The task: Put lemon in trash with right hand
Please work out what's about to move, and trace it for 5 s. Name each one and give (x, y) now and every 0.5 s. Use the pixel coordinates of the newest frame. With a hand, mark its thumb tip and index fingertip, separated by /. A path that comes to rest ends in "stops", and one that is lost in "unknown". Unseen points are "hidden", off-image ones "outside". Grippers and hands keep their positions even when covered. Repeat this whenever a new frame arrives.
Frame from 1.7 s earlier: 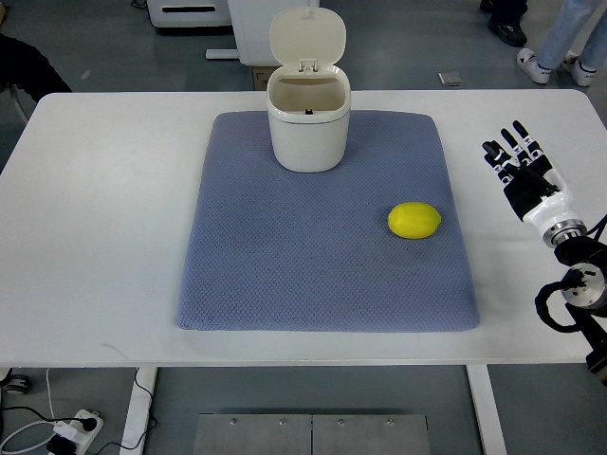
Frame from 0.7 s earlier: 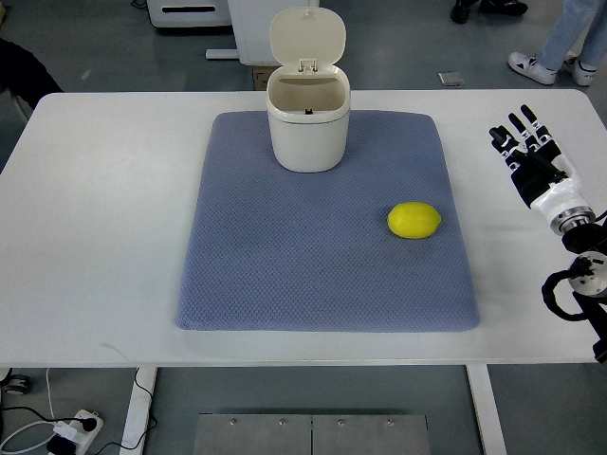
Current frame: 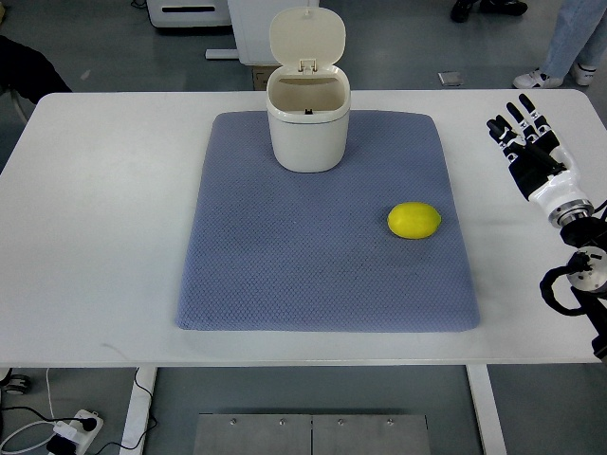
yellow lemon: (414, 220) (414, 220) (414, 220) (414, 220) (414, 220) (413, 220) (412, 220) (412, 220) (413, 220) (414, 218) (412, 202)
black and white robot hand: (489, 122)/(522, 96) (466, 145)/(496, 100) (442, 167)/(470, 104) (423, 193)/(447, 122) (408, 221)/(425, 149) (399, 232)/(415, 160) (392, 239)/(408, 168) (389, 246)/(404, 177) (392, 245)/(402, 187) (395, 234)/(397, 196) (393, 217)/(394, 183)

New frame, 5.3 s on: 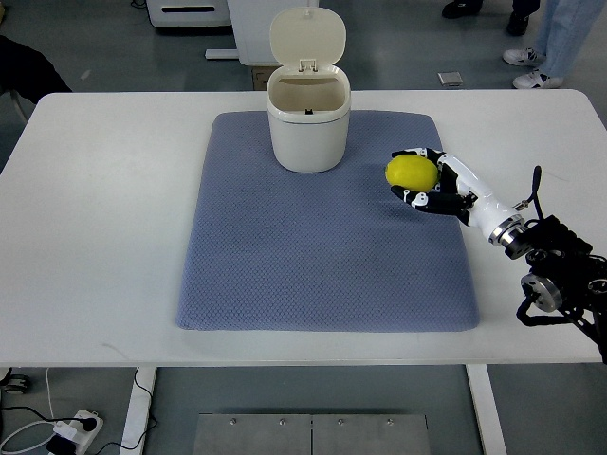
yellow lemon: (412, 173) (407, 75) (345, 56) (322, 60) (329, 65) (333, 64) (338, 63) (340, 62) hidden hidden hidden
black and white robot hand: (392, 189)/(393, 155) (383, 94)/(384, 54) (323, 81)/(319, 39) (303, 83)/(300, 44) (309, 88)/(310, 52) (313, 87)/(316, 49) (317, 85)/(322, 46) (319, 90)/(327, 40) (316, 104)/(327, 28) (294, 127)/(305, 51) (325, 96)/(351, 26)

